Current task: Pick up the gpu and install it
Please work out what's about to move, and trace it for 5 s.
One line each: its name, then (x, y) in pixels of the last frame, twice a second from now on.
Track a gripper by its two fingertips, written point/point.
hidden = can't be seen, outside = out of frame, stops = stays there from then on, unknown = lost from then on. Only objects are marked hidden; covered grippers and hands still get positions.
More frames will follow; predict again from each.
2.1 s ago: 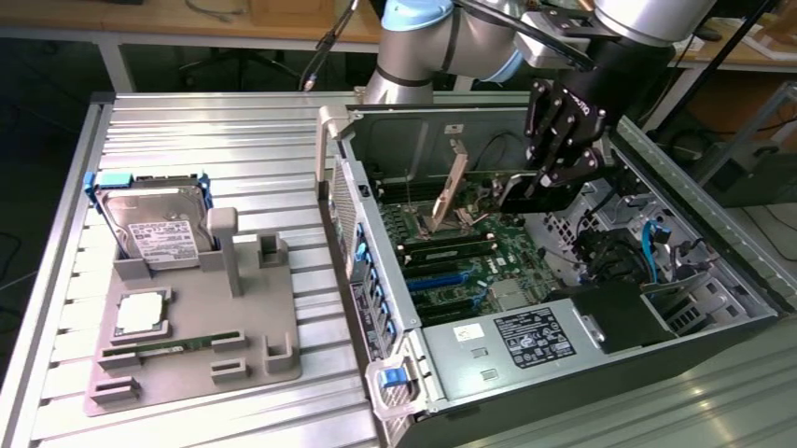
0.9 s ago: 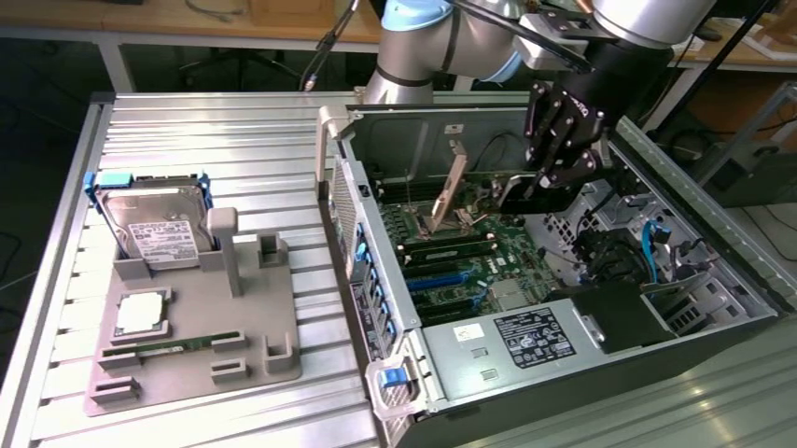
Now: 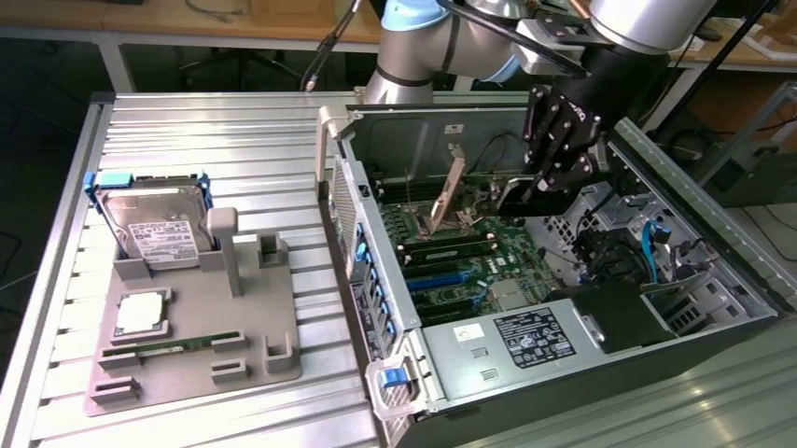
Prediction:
graphics card with metal bracket: (504, 198) (504, 198) (504, 199) (504, 200) (499, 207) (495, 213) (491, 220) (487, 225) (482, 230) (479, 234) (475, 238)
gripper: (525, 185)/(531, 196) (525, 186)/(531, 197) (525, 186)/(531, 198) (525, 186)/(531, 198) (525, 186)/(531, 198) (522, 191)/(528, 202) (510, 207)/(515, 219) (506, 213)/(511, 225) (504, 217)/(509, 228) (500, 222)/(505, 233) (494, 227)/(499, 239)

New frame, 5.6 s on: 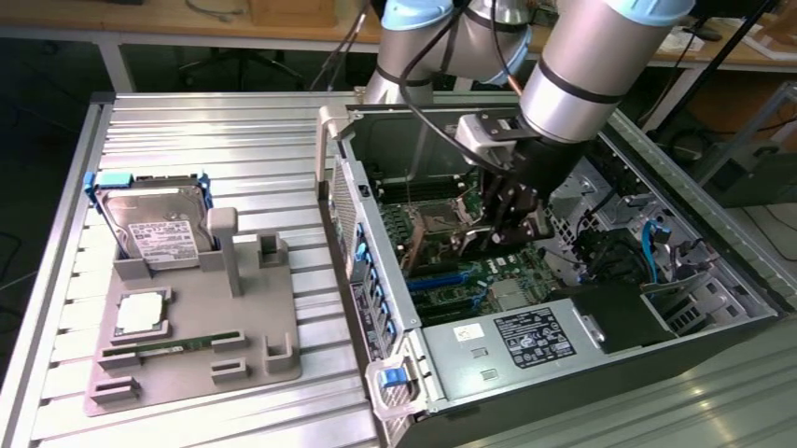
graphics card with metal bracket: (464, 246) (457, 252) (452, 255) (449, 257) (446, 259) (443, 260) (441, 261) stops
gripper: (481, 234)/(487, 246) (470, 240)/(475, 251) (466, 243)/(471, 254) (462, 246)/(467, 257) (456, 248)/(461, 259) (456, 248)/(461, 259) (454, 249)/(459, 260) (453, 250)/(458, 261) (451, 252)/(456, 263) stops

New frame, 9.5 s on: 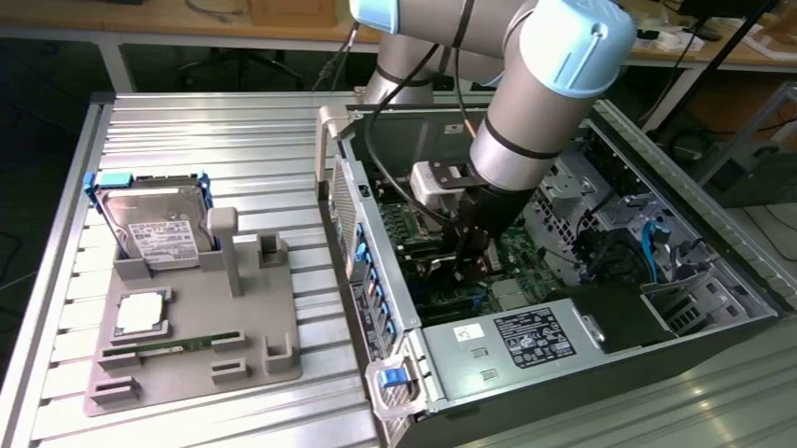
gripper: (443, 255)/(453, 280) (448, 244)/(458, 269) (450, 241)/(460, 265) (451, 245)/(458, 262) (454, 253)/(455, 254) stops

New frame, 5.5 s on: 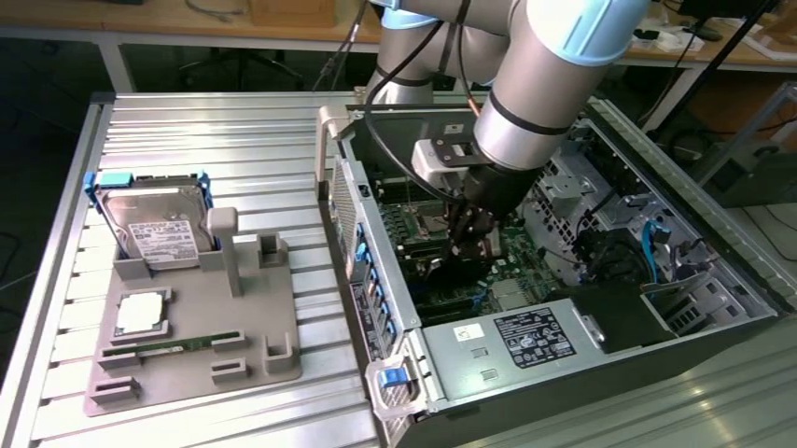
gripper: (449, 258)/(449, 258) (452, 251)/(452, 251) (452, 247)/(452, 248) (440, 248)/(441, 249) (433, 248)/(433, 249) (426, 249)/(426, 249) (419, 249)/(419, 249) (412, 249)/(412, 249) (407, 248)/(407, 248) (401, 248)/(402, 248) (396, 247)/(396, 248)

